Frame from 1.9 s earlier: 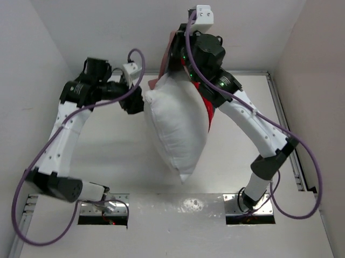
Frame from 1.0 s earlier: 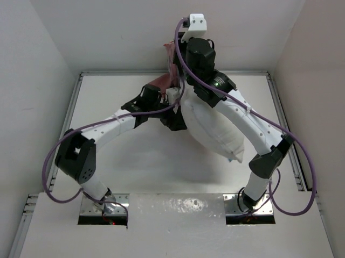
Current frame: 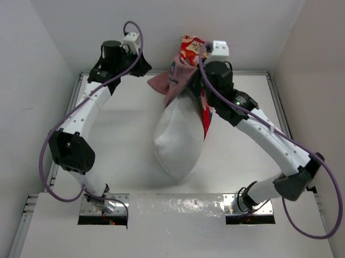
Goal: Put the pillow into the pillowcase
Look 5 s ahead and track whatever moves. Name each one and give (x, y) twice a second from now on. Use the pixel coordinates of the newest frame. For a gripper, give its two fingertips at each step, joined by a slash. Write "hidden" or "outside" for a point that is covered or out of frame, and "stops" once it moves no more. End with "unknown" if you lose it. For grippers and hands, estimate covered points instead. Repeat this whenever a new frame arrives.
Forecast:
white pillow: (181, 125) (205, 134) (219, 139) (219, 138) (213, 124) (189, 64) (181, 50) (177, 49) (174, 51) (175, 56) (179, 79)
red printed pillowcase: (186, 80) (221, 92) (240, 99) (240, 98) (232, 95) (193, 81) (180, 82) (174, 87) (165, 91) (172, 94) (176, 89)
robot's left gripper: (152, 69)/(152, 69) (166, 89)/(168, 91) (186, 124)/(190, 135) (193, 117)/(197, 128) (196, 114)/(196, 114) (133, 40)/(133, 40) (86, 8)/(86, 8) (105, 41)/(105, 41) (101, 47)/(101, 47) (107, 47)/(107, 47) (99, 57)/(99, 57)
robot's right gripper: (199, 70)/(200, 70) (270, 134)/(270, 134) (259, 132)/(259, 132) (257, 130)/(257, 131) (254, 131)/(255, 131) (242, 68)/(242, 69) outside (226, 46)/(227, 47) (230, 45)/(230, 45) (229, 30)/(230, 31) (227, 52)/(227, 52)

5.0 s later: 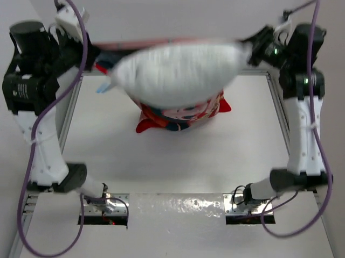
white pillow: (180, 82) (174, 75) (170, 73) (172, 61) (168, 70) (146, 70) (164, 107) (161, 117) (166, 122) (167, 123) (171, 121)
red printed pillowcase: (177, 89) (174, 97) (164, 96) (172, 93) (168, 91) (144, 101) (148, 137) (146, 148) (150, 151) (151, 152) (152, 134)
robot's left gripper: (98, 50)/(98, 50) (100, 58)/(100, 58) (85, 29)/(85, 29) (94, 43)/(94, 43) (75, 26)/(75, 26) (56, 9)/(56, 9) (112, 78)/(127, 80) (102, 59)/(121, 65) (131, 69)/(146, 74) (134, 81)/(147, 91) (140, 122)/(141, 123)
robot's right gripper: (228, 45)/(228, 45) (228, 34)/(228, 34) (235, 17)/(235, 17) (238, 24)/(238, 24) (244, 30)/(244, 30) (209, 29)/(209, 29) (212, 99)/(212, 99) (210, 128)/(218, 133) (220, 88)/(236, 91) (197, 76)/(210, 77) (194, 106)/(194, 106)

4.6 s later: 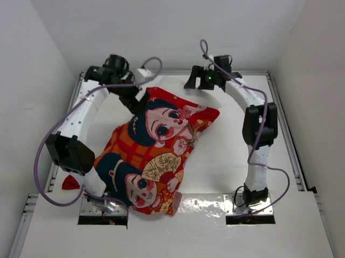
white pillow: (167, 123) (171, 120) (176, 118) (177, 116) (178, 112) (175, 110) (174, 110) (173, 109) (170, 106) (158, 95) (154, 93)
red printed pillowcase: (151, 152) (153, 130) (155, 107) (152, 100) (146, 97) (145, 96) (147, 96) (148, 97) (149, 98) (149, 95) (146, 93)
robot's left gripper: (135, 103)/(145, 114) (147, 99)/(147, 99) (169, 77)/(176, 87) (192, 117)/(195, 125) (186, 106)/(189, 112) (182, 103)/(187, 110) (181, 97)/(186, 104) (180, 104)/(180, 104) (192, 102)/(192, 102) (199, 103)/(199, 103) (183, 104)/(183, 107)
robot's right gripper: (186, 86)/(198, 87) (202, 120)/(202, 120) (194, 133)/(206, 135) (207, 137)/(220, 144) (206, 142)/(219, 149) (202, 137)/(215, 143) (202, 136)/(215, 142) (201, 138)/(214, 143) (199, 132)/(199, 132) (177, 100)/(177, 100) (169, 108)/(175, 110)

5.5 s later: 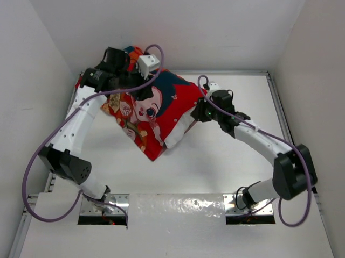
white pillow: (153, 101) (153, 101) (153, 101) (153, 101) (152, 100) (156, 83) hidden hidden (170, 83) hidden hidden
red printed pillowcase: (144, 97) (143, 97) (143, 97) (143, 97) (143, 96) (144, 82) (163, 93) (184, 107) (180, 80) (193, 73) (194, 73)
robot's left gripper: (150, 91)/(154, 97) (148, 135)/(157, 147) (142, 154)/(148, 166) (146, 153)/(153, 166) (154, 154)/(154, 154) (153, 100)/(153, 100) outside (111, 1)/(112, 1) (117, 4)/(118, 4) (109, 9)/(110, 9) (118, 31)/(119, 32)
robot's right gripper: (192, 114)/(195, 113) (194, 120)/(206, 122) (222, 95)/(224, 96) (208, 108)/(216, 110) (204, 100)/(208, 102) (213, 89)/(213, 89) outside outside outside outside (271, 25)/(271, 25)

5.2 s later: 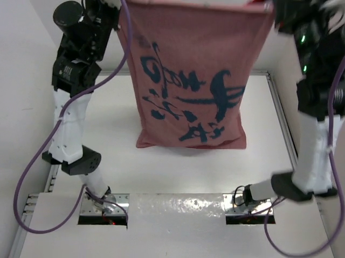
red printed pillowcase: (194, 73) (183, 76) (154, 83) (163, 84) (185, 169) (191, 210) (187, 178) (179, 134) (173, 114) (174, 115) (181, 115)
robot's left gripper: outside outside outside (52, 1)/(53, 1) (48, 51)/(83, 68) (71, 71)/(96, 81) (67, 75)/(93, 83) (58, 73)/(86, 82) (63, 74)/(90, 83) (63, 79)/(89, 87) (61, 80)/(88, 89)
robot's right gripper: outside outside outside outside (245, 86)/(267, 85) (202, 155)/(218, 154) (183, 140)/(183, 140) (198, 57)/(215, 60) (201, 91)/(218, 91) (189, 109)/(202, 110) (214, 111)/(214, 111)

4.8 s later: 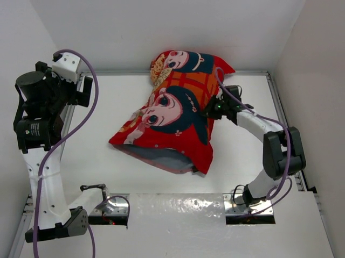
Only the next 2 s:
red printed pillowcase: (175, 115) (189, 115) stops
robot's left gripper: (61, 79)/(88, 88) (61, 81)/(88, 89) (66, 87)/(92, 94) (79, 107)/(101, 112) (84, 119)/(105, 122)
robot's right gripper: (201, 114)/(202, 114) (216, 103)/(227, 106) (220, 100)/(238, 102) (217, 120)/(233, 124) (225, 126)/(242, 130)

